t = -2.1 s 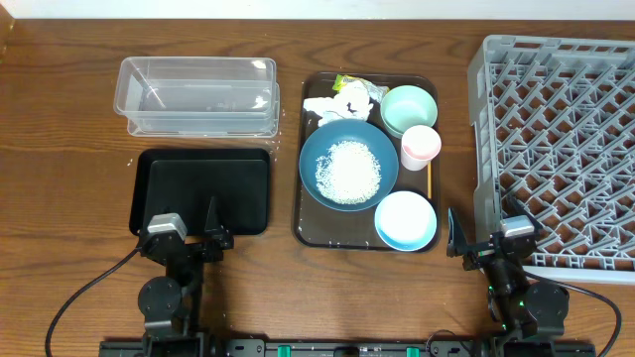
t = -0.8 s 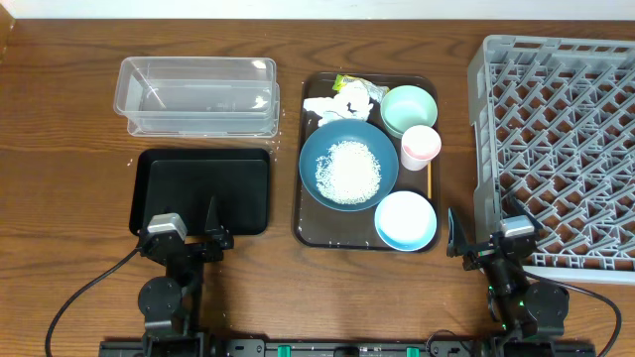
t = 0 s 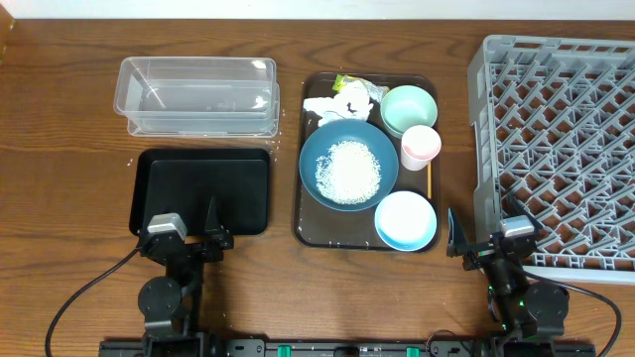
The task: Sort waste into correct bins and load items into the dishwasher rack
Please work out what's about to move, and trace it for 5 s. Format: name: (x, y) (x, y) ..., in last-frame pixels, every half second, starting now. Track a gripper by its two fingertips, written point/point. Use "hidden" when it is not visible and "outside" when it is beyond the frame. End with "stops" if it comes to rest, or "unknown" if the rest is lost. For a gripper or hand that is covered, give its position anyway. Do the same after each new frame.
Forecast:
right gripper: (450, 207)/(509, 194) (450, 207)/(509, 194) (456, 203)/(521, 187) (466, 211)/(541, 192) (467, 202)/(545, 177) (434, 155)/(487, 103) (391, 115)/(409, 56) (365, 105)/(365, 75) (344, 146)/(344, 114) (355, 187)/(348, 151) (358, 232)/(350, 198)

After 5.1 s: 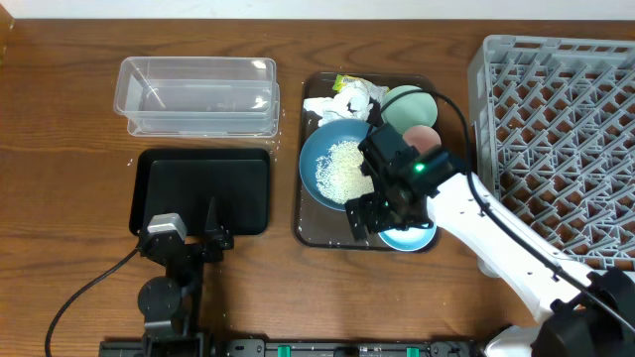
light blue bowl: (406, 221) (406, 221) (406, 221) (406, 221) (406, 221) (430, 180) (460, 129) (490, 78) (527, 45) (567, 16) (572, 49)
right gripper: (358, 238)/(350, 204) (364, 244)/(357, 213) (361, 254)/(353, 224) (369, 247)/(364, 227) (377, 240)/(374, 230) (405, 195)/(403, 186) (439, 140)/(437, 131) (472, 85)/(471, 76) (517, 55)/(516, 46) (566, 30)/(563, 22) (572, 56)/(572, 48)

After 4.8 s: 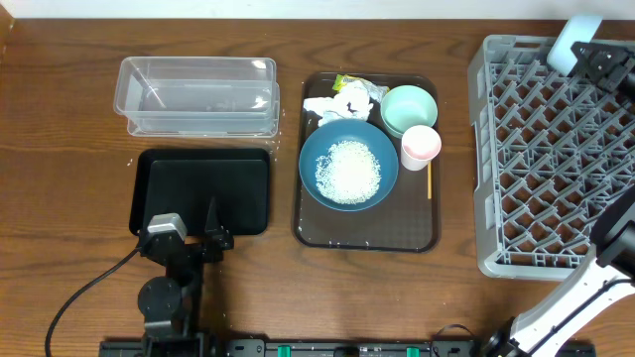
light blue bowl: (573, 45) (570, 56) (566, 64) (571, 72) (579, 85) (578, 94) (579, 94) (580, 98) (575, 104) stops
right gripper: (573, 53)/(573, 45) (570, 60)/(571, 54) (565, 66)/(567, 60) (573, 79)/(574, 73) (584, 94)/(584, 87) outside (573, 84)/(569, 77) (576, 90)/(572, 83) (574, 98)/(570, 91) (567, 99)/(563, 92) (545, 61)/(543, 43)

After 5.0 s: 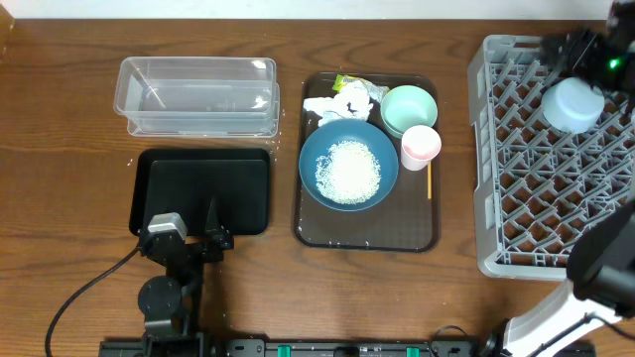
mint green bowl: (409, 111) (409, 111) (409, 111) (409, 111) (409, 111) (409, 111) (409, 111) (409, 111) (418, 106) (465, 83) (512, 60)
right gripper: (545, 61)/(543, 43) (427, 71)/(423, 50) (352, 109)/(347, 72) (351, 103)/(346, 69) (359, 111)/(354, 80) (368, 119)/(362, 89) (372, 121)/(367, 93) (376, 120)/(372, 98) (393, 109)/(391, 99) (447, 80)/(445, 71) (502, 51)/(498, 43)

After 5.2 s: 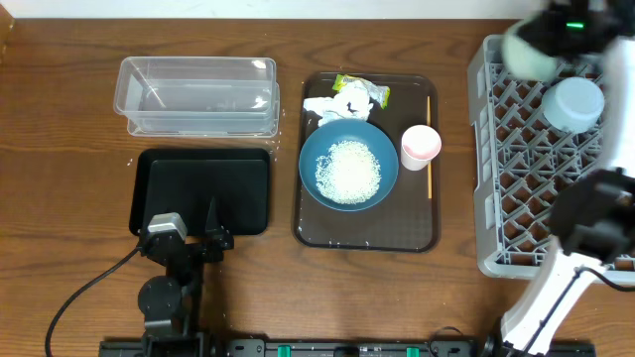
mint green bowl: (531, 51) (579, 56) (628, 60) (620, 63) (614, 62) (619, 68) (624, 74) (632, 87) stops
right gripper: (524, 40)/(520, 32) outside outside outside (616, 63)/(616, 56) outside outside outside outside outside outside

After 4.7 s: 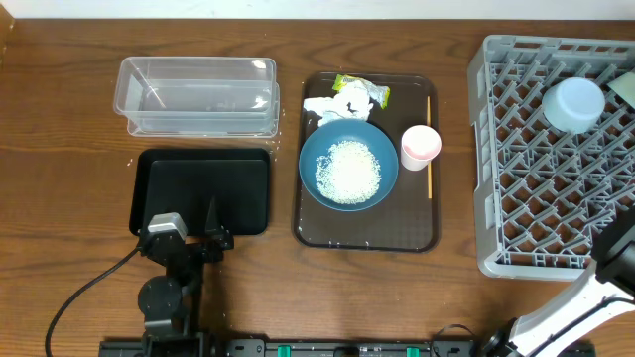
mint green bowl: (632, 90) (632, 92) (629, 99) (629, 104) (629, 104) (628, 105) (628, 105) (628, 105) (628, 105) hidden (628, 106)
right gripper: outside outside (629, 99)/(626, 92) (631, 92)/(628, 86) outside (624, 107)/(620, 100) (601, 96)/(597, 89) (578, 85)/(574, 77) (560, 84)/(555, 76) (554, 90)/(549, 82) outside

